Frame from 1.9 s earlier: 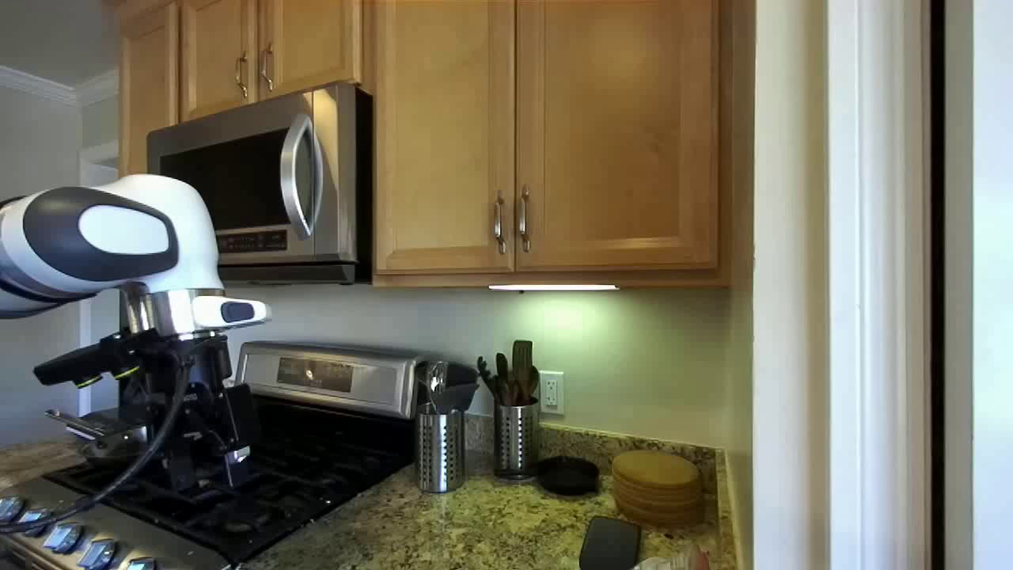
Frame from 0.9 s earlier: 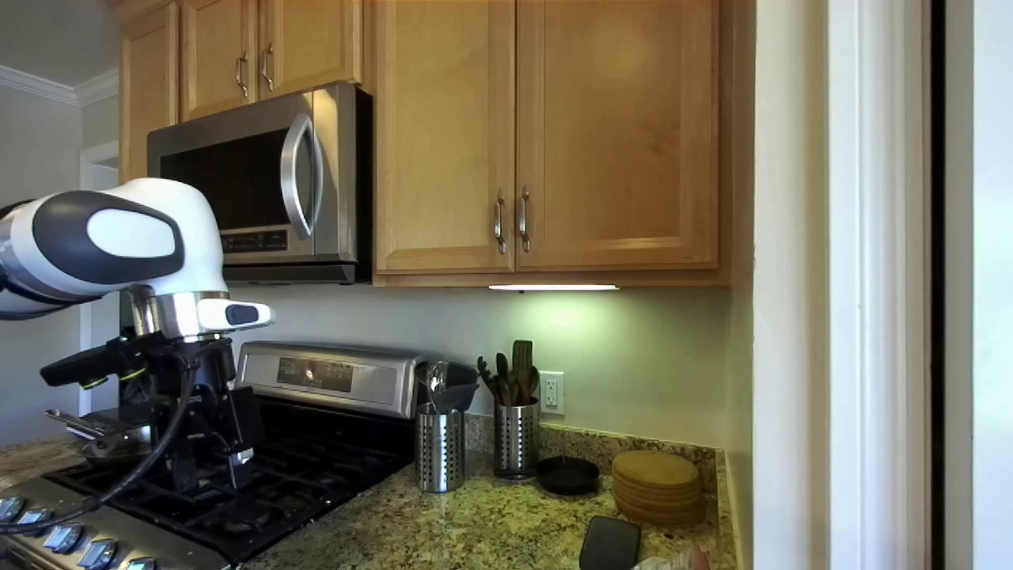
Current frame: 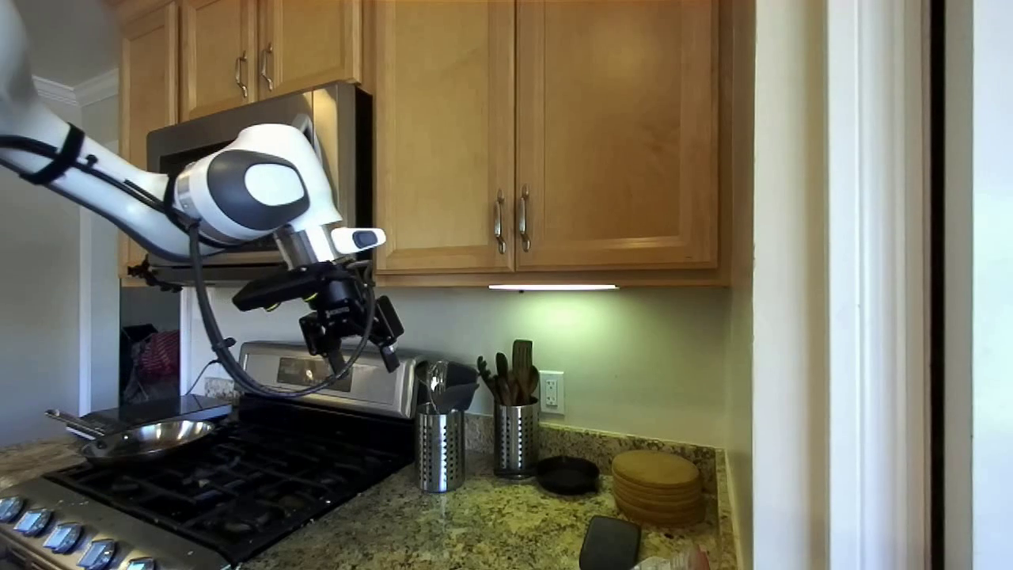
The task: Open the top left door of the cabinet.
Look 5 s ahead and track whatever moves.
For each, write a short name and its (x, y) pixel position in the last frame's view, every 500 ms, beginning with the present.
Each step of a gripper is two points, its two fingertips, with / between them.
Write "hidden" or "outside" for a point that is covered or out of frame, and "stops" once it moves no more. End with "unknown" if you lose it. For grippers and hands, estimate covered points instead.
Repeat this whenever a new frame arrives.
gripper: (392, 370)/(345, 378) (420, 349)/(374, 358) (422, 343)/(377, 351) (445, 296)/(406, 304) (469, 266)/(433, 273) (487, 242)/(452, 250) (500, 219)/(464, 229) (497, 224)/(470, 230) (514, 225)/(485, 231) (503, 225)/(492, 227) (502, 225)/(495, 226)

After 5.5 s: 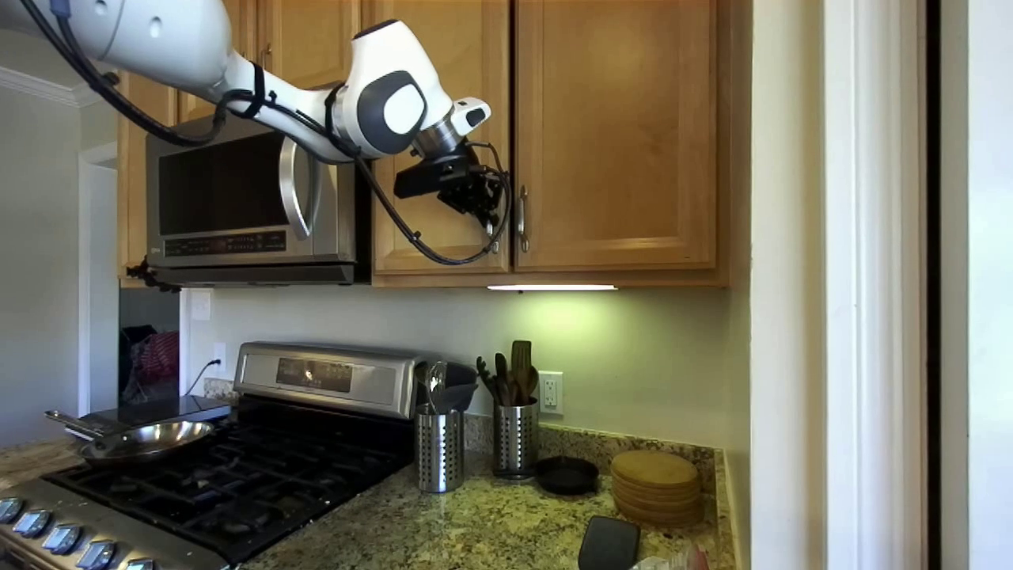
wooden cabinet door: (442, 133) (428, 131) (404, 130) (365, 128) (350, 128) (337, 128) stops
gripper: (495, 224)/(488, 225) (466, 219)/(458, 220) (419, 213)/(412, 215) (340, 212)/(328, 215) (297, 214)/(259, 225) (284, 224)/(226, 234) (288, 251)/(227, 258) (326, 283)/(268, 289) (385, 283)/(335, 292) (403, 238)/(357, 250) (398, 237)/(352, 248)

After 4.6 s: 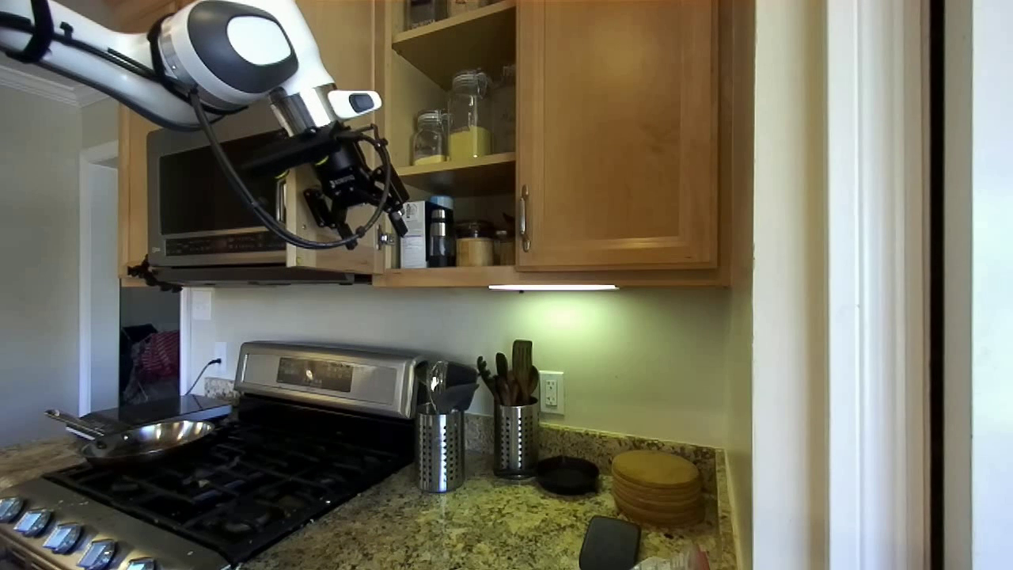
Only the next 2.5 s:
wooden cabinet door: (334, 128) (332, 128) (312, 128) (293, 130) stops
gripper: (402, 235)/(356, 247) (394, 237)/(348, 248) (357, 246)/(309, 253) (345, 264)/(296, 270) (354, 347)/(304, 348) (352, 374)/(304, 373)

